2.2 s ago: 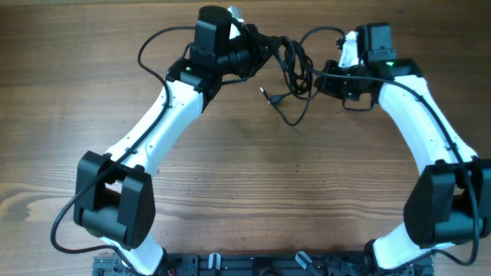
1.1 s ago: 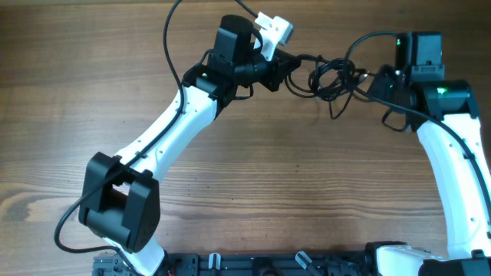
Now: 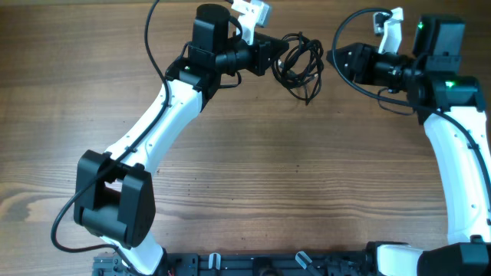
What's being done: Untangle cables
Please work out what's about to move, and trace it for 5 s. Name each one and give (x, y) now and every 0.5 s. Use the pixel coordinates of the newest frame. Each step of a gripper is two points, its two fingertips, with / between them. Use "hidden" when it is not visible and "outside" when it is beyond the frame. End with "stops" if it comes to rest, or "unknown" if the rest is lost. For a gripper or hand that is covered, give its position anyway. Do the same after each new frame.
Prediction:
tangled black cables: (298, 64) (306, 74) (312, 71) (318, 68) (306, 73) (280, 81) (307, 58) (310, 66) (312, 74) (315, 71) (326, 64)
robot's left gripper: (286, 45)/(286, 45) (296, 50)/(296, 50) (297, 51)/(297, 51) (303, 54)/(303, 54) (279, 70)/(280, 70) (245, 72)/(245, 71) (297, 41)/(297, 41) (299, 44)/(299, 44) (303, 49)/(303, 49) (295, 58)/(295, 58) (281, 68)/(281, 68)
robot's right gripper: (327, 56)/(339, 58) (311, 50)/(322, 59) (299, 51)/(306, 58) (303, 54)/(304, 54) (370, 42)/(371, 42) (425, 61)/(425, 61) (374, 62)/(380, 65) (318, 68)/(328, 67) (308, 66)/(317, 66) (307, 59)/(308, 59) (361, 42)/(361, 43)

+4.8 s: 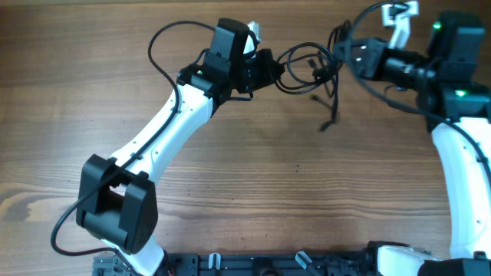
tangled black cables: (317, 69) (331, 64) (307, 86) (275, 87) (288, 83) (301, 78) (302, 79) (307, 85) (329, 96) (337, 111) (335, 112)
robot's left gripper: (280, 69)/(280, 69) (283, 65)/(283, 65) (266, 71)/(266, 71) (277, 75)/(278, 75) (279, 50)/(279, 50) (287, 55)/(288, 55) (290, 57)/(290, 57) (267, 73)/(267, 73) (234, 64)/(241, 65) (263, 63)/(281, 68) (244, 65)/(266, 68)
robot's right gripper: (339, 46)/(339, 46) (381, 45)/(381, 46) (345, 103)/(348, 104) (318, 94)/(334, 99) (315, 72)/(330, 79) (318, 67)/(326, 72) (313, 70)/(314, 71) (345, 81)/(346, 81) (374, 89)/(374, 89) (338, 83)/(340, 83) (289, 93)/(309, 93)

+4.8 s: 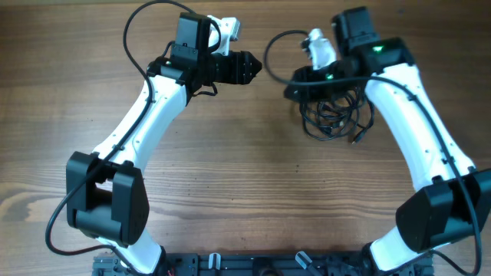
tangled black cables: (335, 112) (335, 112) (336, 111) (335, 109) (325, 100) (315, 92) (293, 94) (271, 113) (268, 119) (283, 108) (301, 93)
robot's left gripper: (241, 64)/(261, 66) (290, 67)/(314, 72) (314, 100)/(335, 94) (310, 99)/(325, 91) (317, 93)/(324, 89) (316, 88)/(316, 88) (292, 69)/(292, 69) (261, 96)/(261, 96) (255, 101)/(255, 101) stops
robot's right gripper: (284, 94)/(300, 93) (342, 73)/(364, 81) (356, 70)/(379, 80) (356, 70)/(379, 80) (356, 70)/(379, 80) (356, 70)/(378, 80) (305, 70)/(321, 66) (289, 86)/(305, 83) (289, 95)/(303, 92) (281, 110)/(290, 109) (286, 108)/(286, 108)

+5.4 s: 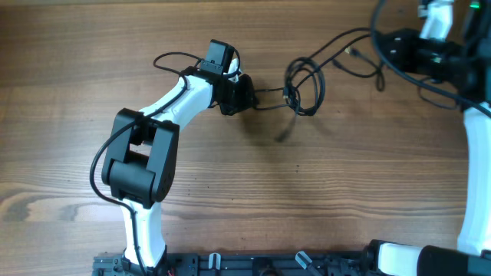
tangled black cables: (316, 81) (331, 93) (287, 103) (288, 110) (288, 110) (285, 106) (284, 107) (289, 87) (296, 62) (298, 60) (293, 64)
robot's left gripper: (258, 102)/(258, 102) (243, 101)/(243, 101) (230, 65)/(239, 64) (259, 75)/(272, 76) (270, 87)/(291, 93) (252, 79)/(266, 85) (255, 89)/(267, 95) (269, 96)/(270, 96) (274, 51)/(275, 51) (269, 47)/(269, 47) (213, 27)/(213, 26)
robot's right gripper: (370, 42)/(370, 42) (404, 62)/(404, 62) (353, 86)/(356, 87) (353, 83)/(374, 91) (352, 82)/(375, 91) (351, 81)/(375, 90) (344, 81)/(367, 88) (330, 80)/(351, 86) (298, 74)/(315, 77) (317, 69)/(318, 69) (379, 81)/(385, 85)

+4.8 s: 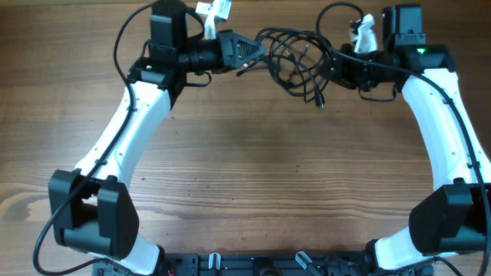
tangled black cables: (295, 62) (290, 67) (285, 73) (280, 78) (275, 83) (270, 88) (275, 74) (294, 66) (301, 71) (298, 64) (296, 77)
robot's left gripper: (258, 45)/(258, 45) (228, 32)/(228, 32) (265, 35)/(265, 35) (267, 28)/(267, 28) (261, 39)/(261, 39) (252, 58)/(253, 57) (270, 42)/(270, 42) (282, 30)/(282, 30) (290, 35)/(290, 34) (251, 60)/(251, 59) (217, 73)/(221, 72)
robot's right gripper: (327, 72)/(331, 74) (357, 79)/(364, 81) (319, 73)/(327, 72) (299, 65)/(306, 61) (311, 53)/(311, 53) (409, 29)/(410, 29) (381, 49)/(381, 49) (313, 55)/(319, 56) (295, 55)/(300, 57) (317, 47)/(317, 48) (426, 41)/(426, 41)

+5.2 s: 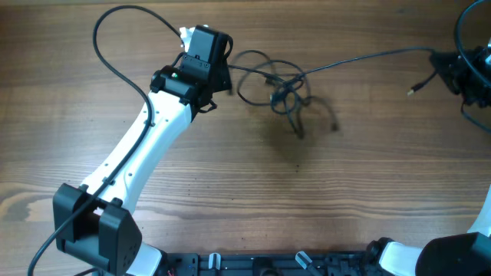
tangled black cables: (295, 87) (331, 105) (335, 127) (335, 127) (335, 126) (314, 123) (285, 106) (279, 78) (267, 84) (269, 98) (276, 103)
robot's left gripper: (206, 72)/(214, 70) (206, 59)/(218, 56) (295, 96)/(311, 100) (322, 131)/(334, 136) (324, 133)/(325, 133) (311, 71)/(311, 72) (287, 42)/(287, 42) (263, 28)/(263, 28) (268, 33)/(268, 32) (268, 35)/(268, 32) (228, 70)/(234, 47)
robot's right gripper: (433, 59)/(433, 59) (421, 66)/(422, 67) (392, 61)/(410, 75) (392, 64)/(410, 77) (391, 64)/(409, 78) (375, 65)/(392, 75) (325, 63)/(342, 65) (297, 74)/(310, 64) (282, 66)/(291, 56) (293, 56)/(293, 56) (314, 73)/(314, 73)

